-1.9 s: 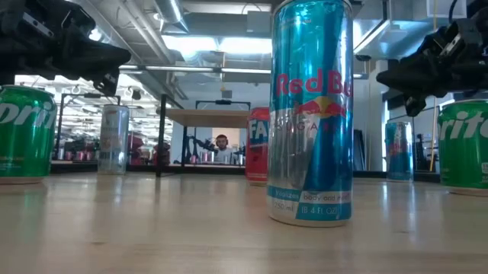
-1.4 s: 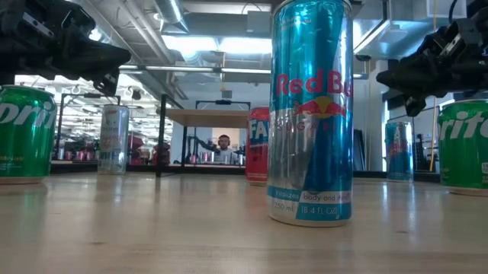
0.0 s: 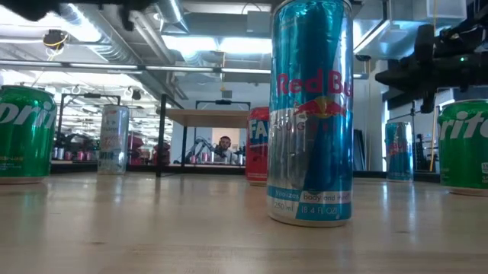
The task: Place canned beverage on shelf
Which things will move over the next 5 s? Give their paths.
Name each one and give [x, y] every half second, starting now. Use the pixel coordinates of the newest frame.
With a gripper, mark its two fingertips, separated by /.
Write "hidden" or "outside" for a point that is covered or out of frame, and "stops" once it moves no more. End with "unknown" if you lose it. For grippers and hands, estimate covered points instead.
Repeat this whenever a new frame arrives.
red Fanta can: [268, 146] [268, 146] [268, 146] [268, 146] [267, 146] [269, 145] [269, 145] [268, 145] [266, 145] [261, 138] [254, 126]
robot's left gripper: outside [219, 23]/[223, 17] [246, 52]/[259, 35] [274, 77]/[286, 62] [270, 114]/[282, 105] [268, 105]/[281, 96] [268, 116]/[279, 105] [268, 127]/[280, 117] [260, 133]/[275, 122] [265, 134]/[284, 123] [258, 113]/[270, 103]
robot's right gripper: [375, 78]/[375, 79] [373, 67]/[373, 68] [373, 68]/[372, 69] [372, 69]/[372, 70] [372, 71]/[372, 71] [372, 72]/[372, 73] [372, 73]/[372, 74] [372, 79]/[372, 80] [372, 79]/[372, 80] [372, 79]/[372, 80] [372, 74]/[372, 74]

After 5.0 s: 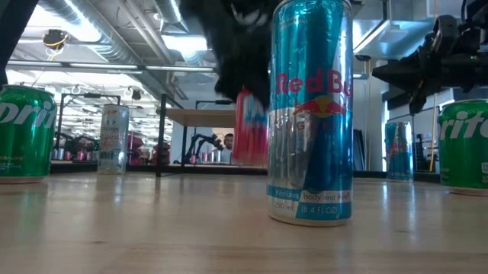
red Fanta can: [254, 126] [229, 97] [208, 75] [206, 83] [204, 90] stops
robot's left gripper: [258, 113]/[270, 103] [238, 50]/[246, 40] [205, 72]/[211, 66] [206, 85]/[211, 78] [206, 90]/[212, 83] [207, 92]/[213, 83] [205, 47]/[214, 34] outside outside outside outside
robot's right gripper: [372, 74]/[372, 74] [372, 69]/[372, 70] [372, 76]/[371, 77] [371, 82]/[371, 82] [371, 82]/[371, 83] [371, 82]/[371, 82] [372, 75]/[372, 76] [374, 45]/[374, 46] outside outside outside

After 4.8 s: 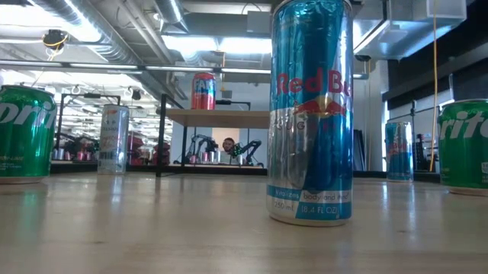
red Fanta can: hidden hidden hidden hidden hidden hidden [389, 114] [390, 140] stops
robot's left gripper: outside outside outside outside outside outside outside outside outside [335, 54]/[358, 11] [377, 93]/[411, 60]
robot's right gripper: outside outside outside outside outside outside [400, 98]/[379, 109] [410, 106]/[372, 123] outside/[401, 30] outside outside

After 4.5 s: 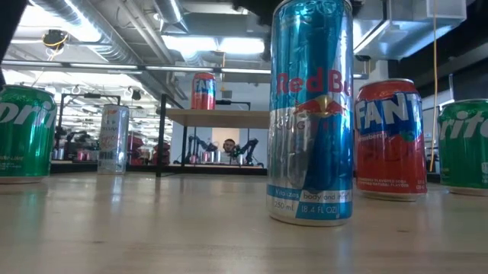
red Fanta can: [390, 140] [390, 140] [390, 140] [378, 100] hidden [220, 42] [199, 76] [197, 82] stops
green Sprite can: [470, 147] [470, 147] [470, 147] [470, 147] [470, 147] [470, 147] [470, 147] [470, 147] [470, 147] [470, 147] [446, 119]
robot's left gripper: [335, 54]/[358, 11] [377, 93]/[411, 60] [379, 115]/[414, 92] [377, 118]/[408, 99] [298, 14]/outside [217, 34]/[225, 24] [200, 74]/[206, 65] [199, 82]/[205, 73] [204, 63]/[212, 49] [220, 18]/outside [223, 4]/outside
robot's right gripper: outside outside outside outside outside/[462, 26] [385, 43]/[388, 54] [371, 54]/[382, 60] [370, 54]/[380, 58] [372, 53]/[381, 61] [434, 72]/[451, 82] [453, 113]/[475, 121]

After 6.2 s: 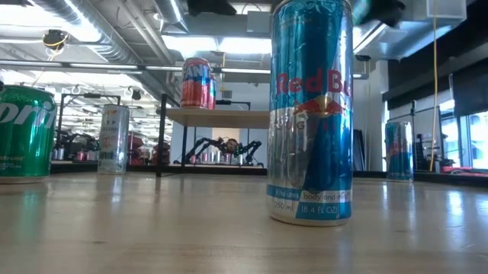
green Sprite can: [349, 8] [273, 8] [275, 40] [275, 164] [261, 164] [247, 164] [237, 164] [245, 164] [253, 164] [260, 153] [263, 95]
robot's left gripper: [237, 13]/outside [250, 33]/[256, 1] [256, 22]/outside [232, 45]/[237, 12] [211, 102]/[218, 67] [182, 125]/[197, 83] [187, 124]/[205, 87] [180, 125]/[200, 80] [175, 124]/[192, 76] [178, 125]/[195, 79] [179, 120]/[195, 73]
robot's right gripper: outside/[347, 25] outside outside [302, 44]/[302, 54] [293, 104]/[280, 109] [269, 144]/[238, 133] [265, 188]/[235, 170] [260, 190]/[244, 175] [259, 174]/[247, 164] [275, 185]/[258, 175] [277, 182]/[265, 173]

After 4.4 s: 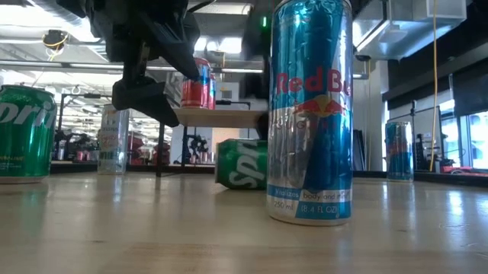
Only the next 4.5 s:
green Sprite can: [259, 164] [262, 106] [265, 48] [264, 1] [247, 0] [242, 0] [237, 8] [236, 8] [237, 8] [247, 21]
robot's left gripper: [177, 124]/[194, 78] [178, 124]/[195, 79] [196, 44]/outside outside outside outside outside outside outside [220, 18]/outside
robot's right gripper: [277, 185]/[260, 175] [277, 188]/[263, 177] [270, 85]/[266, 91] outside/[255, 7] outside outside/[226, 2] outside outside outside outside/[243, 18]

